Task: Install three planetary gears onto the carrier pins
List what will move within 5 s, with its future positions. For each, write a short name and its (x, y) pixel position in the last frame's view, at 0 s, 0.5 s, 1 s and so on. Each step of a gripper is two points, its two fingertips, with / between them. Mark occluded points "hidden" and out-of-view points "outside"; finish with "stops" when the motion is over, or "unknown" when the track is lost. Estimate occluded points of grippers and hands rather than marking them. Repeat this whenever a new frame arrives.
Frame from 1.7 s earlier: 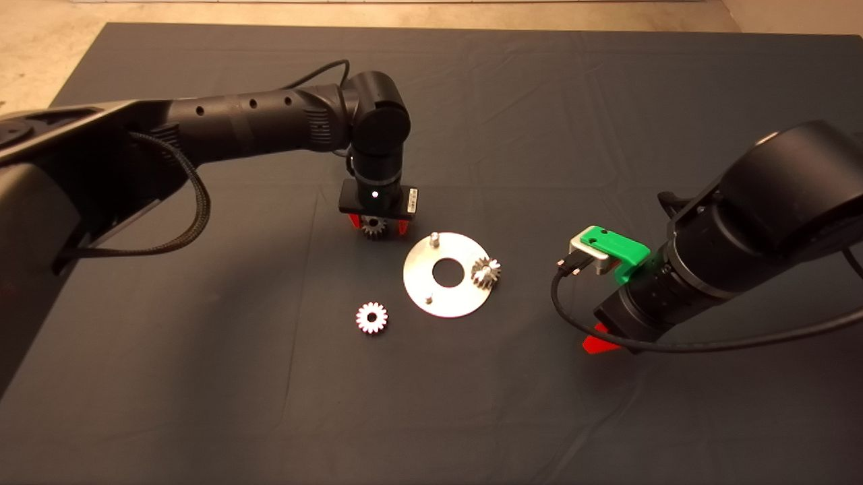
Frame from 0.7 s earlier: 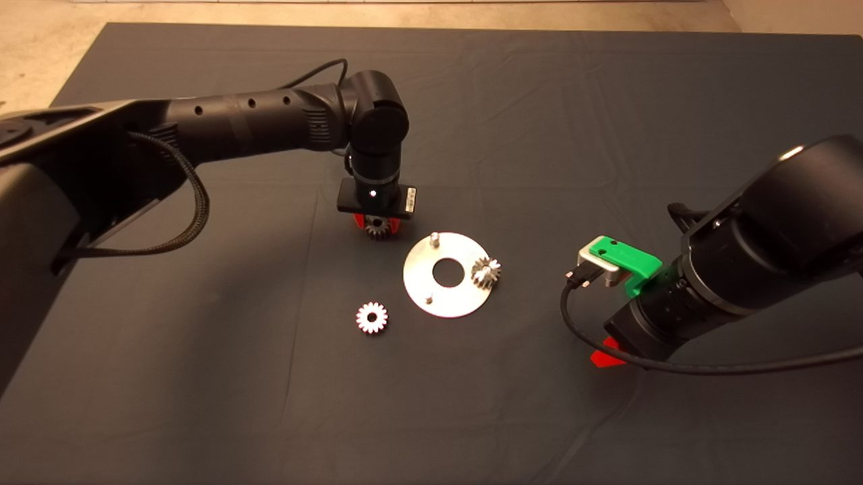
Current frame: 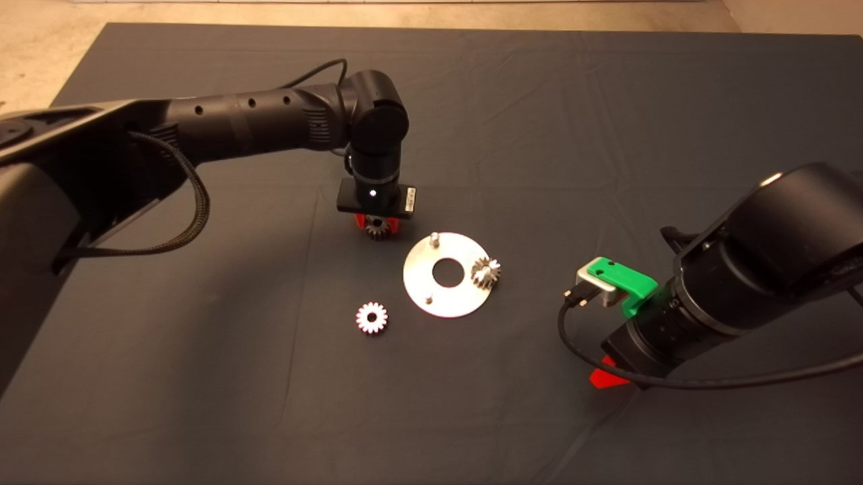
silver gear: (378, 224) (376, 223) (386, 210) (405, 219) (409, 223) (415, 225) (425, 230) (419, 224) (431, 230) stops
robot's left gripper: (371, 228)/(389, 229) (371, 227)/(389, 228) (383, 212)/(401, 214) (399, 220)/(418, 222) (404, 225)/(424, 228) (409, 229)/(428, 231) (417, 232)/(436, 235) (411, 224)/(430, 227) (426, 233)/(445, 236) (434, 231)/(453, 234) (431, 228)/(450, 230)
robot's right gripper: (600, 379)/(633, 351) (598, 384)/(632, 357) (594, 380)/(628, 356) (602, 376)/(638, 354) (637, 381)/(675, 363) (651, 385)/(690, 367) (652, 388)/(691, 370) (655, 394)/(693, 375) stops

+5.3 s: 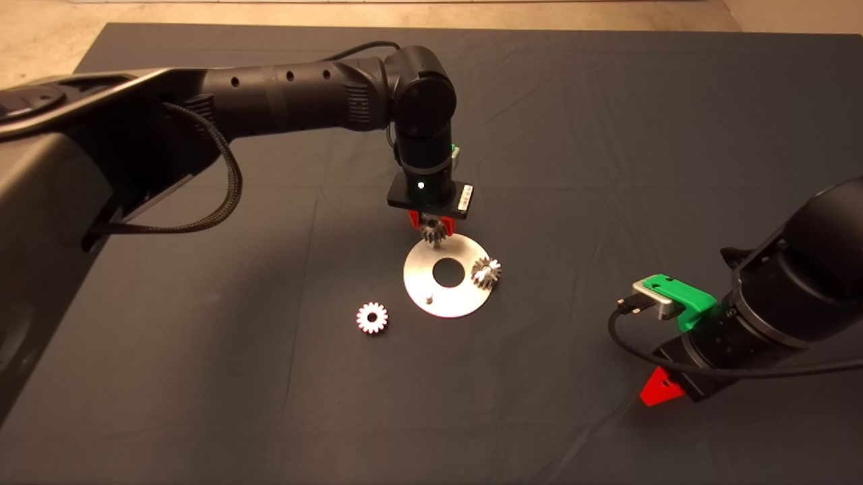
silver gear: (433, 230) (430, 232) (429, 233) (429, 233) (431, 233) (433, 233) (433, 234) (430, 239) (427, 242) stops
robot's left gripper: (429, 230)/(447, 233) (428, 230)/(446, 233) (424, 232)/(442, 235) (425, 232)/(444, 235) (427, 232)/(445, 235) (430, 232)/(448, 234) (430, 233)/(448, 235) (424, 241)/(442, 243) (419, 244)/(438, 246) (413, 244)/(437, 247) (407, 243)/(438, 246)

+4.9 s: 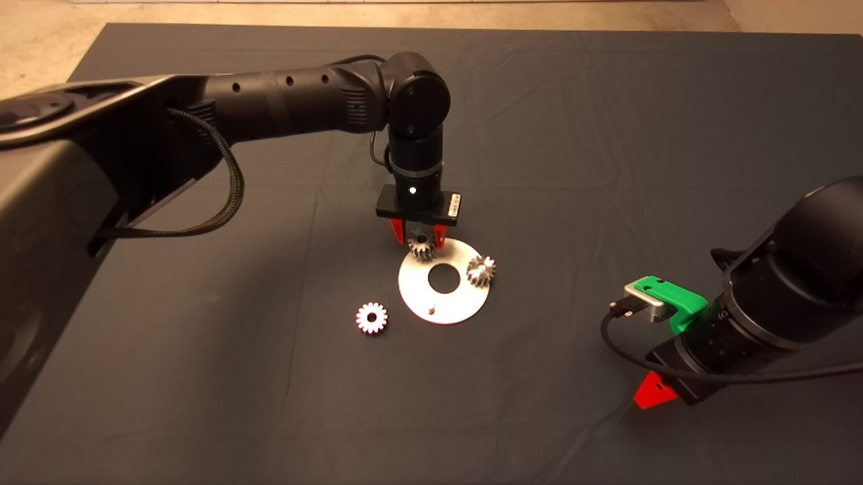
robot's left gripper: (409, 243)/(438, 246) (405, 242)/(439, 246) (403, 192)/(444, 194) (376, 208)/(428, 211) (343, 252)/(402, 253) (351, 310)/(410, 310) (351, 330)/(408, 327) (348, 325)/(402, 326) (348, 323)/(402, 325) (355, 317)/(408, 320) (359, 326)/(410, 328)
robot's right gripper: (645, 403)/(683, 381) (645, 403)/(683, 381) (645, 403)/(683, 381) (646, 404)/(683, 382) (646, 409)/(684, 387) (652, 427)/(692, 403) (657, 432)/(697, 408) stops

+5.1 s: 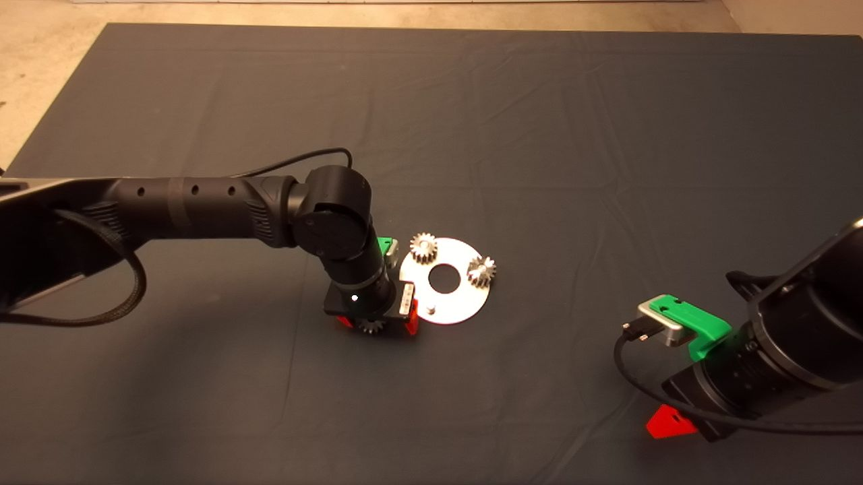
silver gear: (372, 318) (372, 318) (372, 318) (372, 318) (372, 318) (370, 319) (368, 319) (368, 319) (372, 314) (391, 293) (407, 292)
robot's left gripper: (359, 326)/(410, 328) (359, 325)/(410, 329) (358, 325)/(404, 328) (356, 324)/(396, 327) (358, 323)/(391, 326) (359, 323)/(388, 325) (362, 324)/(385, 326) (362, 323)/(384, 325) (366, 319)/(386, 321) (389, 290)/(410, 293) (402, 295)/(424, 297)

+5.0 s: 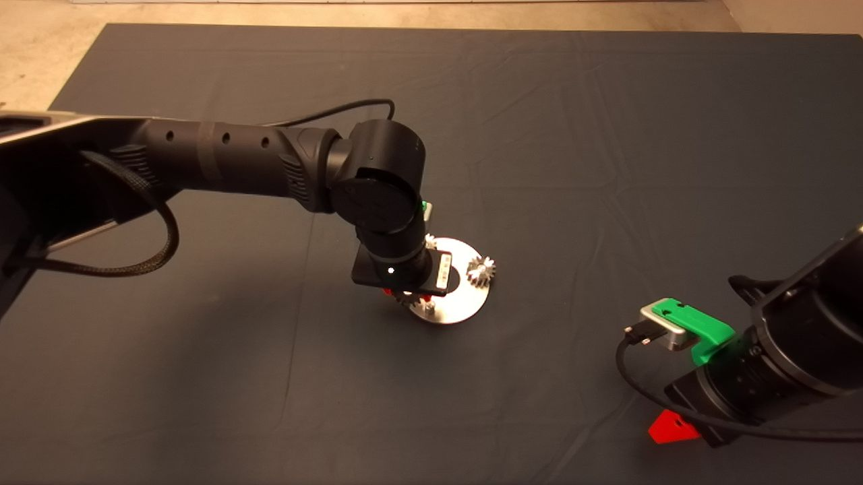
silver gear: (407, 292) (424, 298) (437, 295) (436, 296) (436, 297) (432, 305) stops
robot's left gripper: (402, 295)/(424, 297) (417, 297)/(439, 300) (431, 294)/(452, 296) (431, 290)/(453, 293) (430, 293)/(451, 296) (427, 309)/(448, 311) (421, 309)/(443, 311) (422, 308)/(443, 311) (424, 304)/(444, 307) stops

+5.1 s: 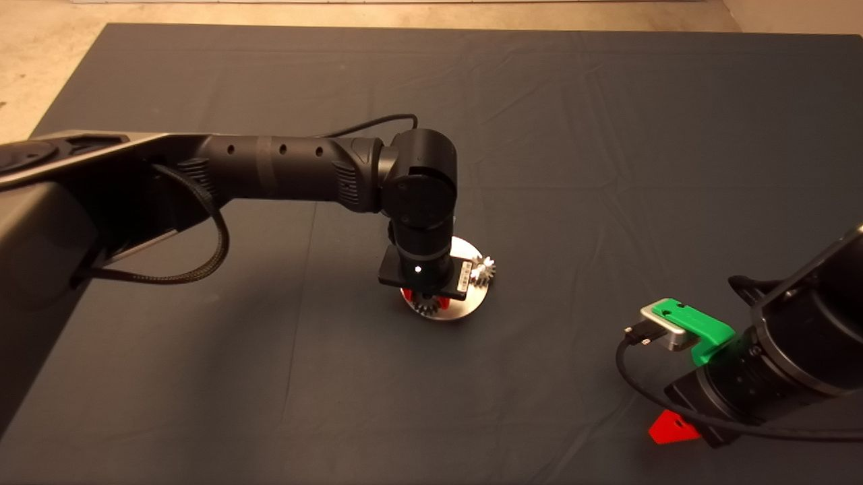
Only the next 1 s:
robot's left gripper: (421, 300)/(442, 303) (417, 298)/(443, 302) (410, 278)/(443, 283)

